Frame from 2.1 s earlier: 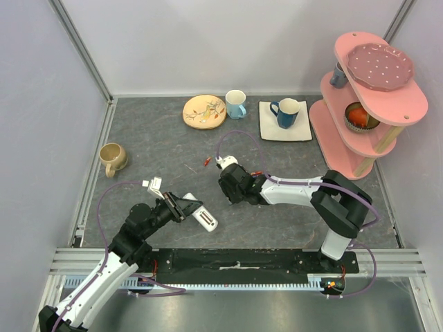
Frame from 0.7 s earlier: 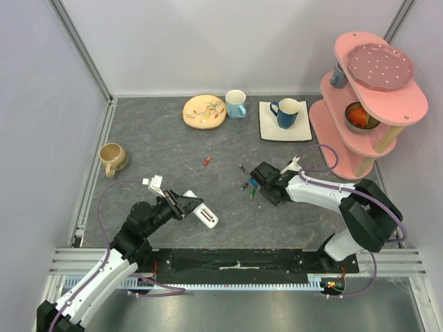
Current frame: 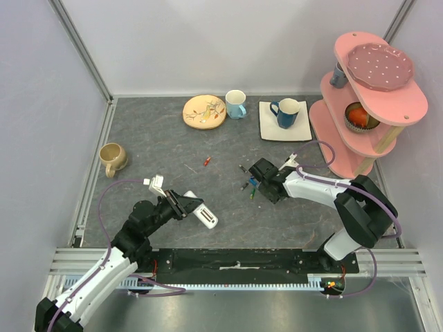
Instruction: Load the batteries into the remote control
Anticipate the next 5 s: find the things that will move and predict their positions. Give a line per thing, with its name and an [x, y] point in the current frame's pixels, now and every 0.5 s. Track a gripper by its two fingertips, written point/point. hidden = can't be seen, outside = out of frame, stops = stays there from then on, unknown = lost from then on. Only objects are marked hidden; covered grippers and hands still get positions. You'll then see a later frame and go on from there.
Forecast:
white remote control: [201, 210] [201, 210] [202, 210] [203, 210] [204, 210] [205, 210] [205, 210] [206, 208] [213, 199] [217, 202] [219, 204]
orange battery: hidden hidden [264, 193] [264, 193] [264, 193] hidden hidden hidden [245, 191] [235, 198] [228, 207]
robot's left gripper: [199, 200]/[202, 199] [200, 201]/[202, 200] [200, 201]/[202, 200] [203, 200]/[205, 200] [204, 200]/[206, 200] [204, 200]/[206, 199] [204, 199]/[206, 199] [205, 198]/[207, 198] [213, 189]/[214, 189] [217, 190]/[218, 189] [219, 194]/[220, 193]
robot's right gripper: [263, 189]/[271, 196] [259, 187]/[271, 196] [258, 178]/[271, 177] [260, 189]/[267, 185] [261, 194]/[267, 190] [262, 196]/[267, 193] [262, 197]/[264, 195] [264, 195]/[264, 195] [249, 193]/[249, 193] [240, 201]/[240, 201] [232, 210]/[232, 210]

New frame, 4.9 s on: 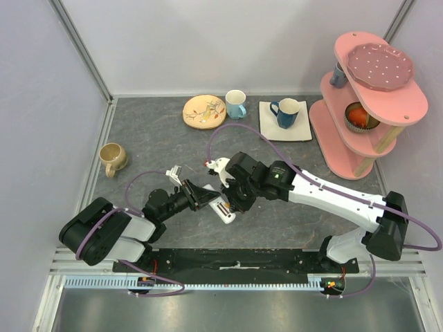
robot's right gripper: [232, 209]/[232, 209] [230, 212]/[230, 212] [227, 213]/[227, 213] [226, 213]/[226, 213] [224, 212]/[224, 212] [224, 212]/[224, 212] [222, 211]/[223, 211] [220, 211]/[222, 209] [219, 210]/[222, 208] [219, 210]/[223, 208] [217, 206]/[223, 202]

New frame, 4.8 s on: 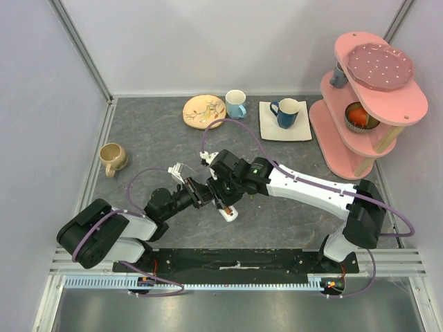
white remote control: [223, 201] [224, 199] [224, 199] [225, 196] [228, 191] stops
orange battery: [227, 210] [228, 207] [228, 206] [229, 203] [231, 198] stops
robot's left gripper: [222, 191]/[223, 190] [224, 189]/[225, 187] [225, 189]/[225, 188] [226, 187]/[227, 186] [228, 181]/[228, 179] [234, 177]/[233, 175] [234, 178]/[234, 176] stops
robot's right gripper: [217, 207]/[222, 203] [218, 204]/[224, 200] [218, 198]/[225, 193] [228, 180]/[239, 171] [242, 182]/[257, 170] [238, 200]/[249, 185] [236, 203]/[245, 189] [235, 203]/[243, 190] [234, 202]/[243, 190] [233, 203]/[241, 191] [231, 203]/[239, 192]

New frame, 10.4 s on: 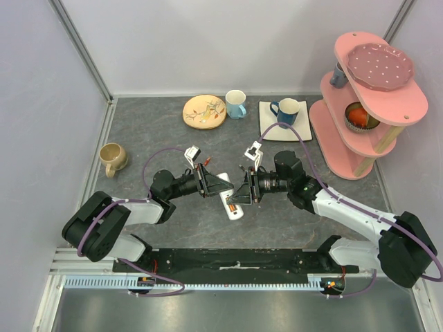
white remote control: [230, 196] [232, 197] [233, 198] [233, 198] [225, 192] [215, 200] [215, 204] stops
orange battery: [230, 205] [232, 206] [233, 207] [233, 207] [226, 200] [218, 209] [217, 213] stops
robot's left gripper: [233, 186]/[233, 185] [234, 186]/[234, 185] [236, 186]/[236, 185] [238, 189]/[238, 188] [229, 181]/[229, 180] [219, 190]/[219, 190] [219, 193]/[218, 193] stops
robot's right gripper: [228, 201]/[231, 198] [228, 200]/[230, 198] [227, 200]/[230, 198] [227, 199]/[233, 195] [240, 176]/[252, 169] [258, 179]/[271, 176] [251, 178]/[268, 173] [250, 178]/[265, 174] stops

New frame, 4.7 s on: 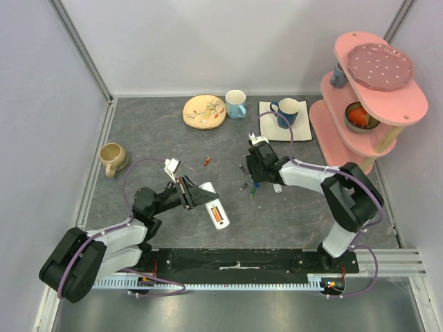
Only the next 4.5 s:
robot's right gripper: [252, 177]/[262, 175] [254, 178]/[263, 176] [254, 178]/[264, 176] [254, 179]/[264, 177] [259, 175]/[268, 176] [266, 172]/[274, 177] [265, 169]/[277, 178] [265, 164]/[281, 169] [263, 172]/[272, 168] [263, 172]/[269, 169]

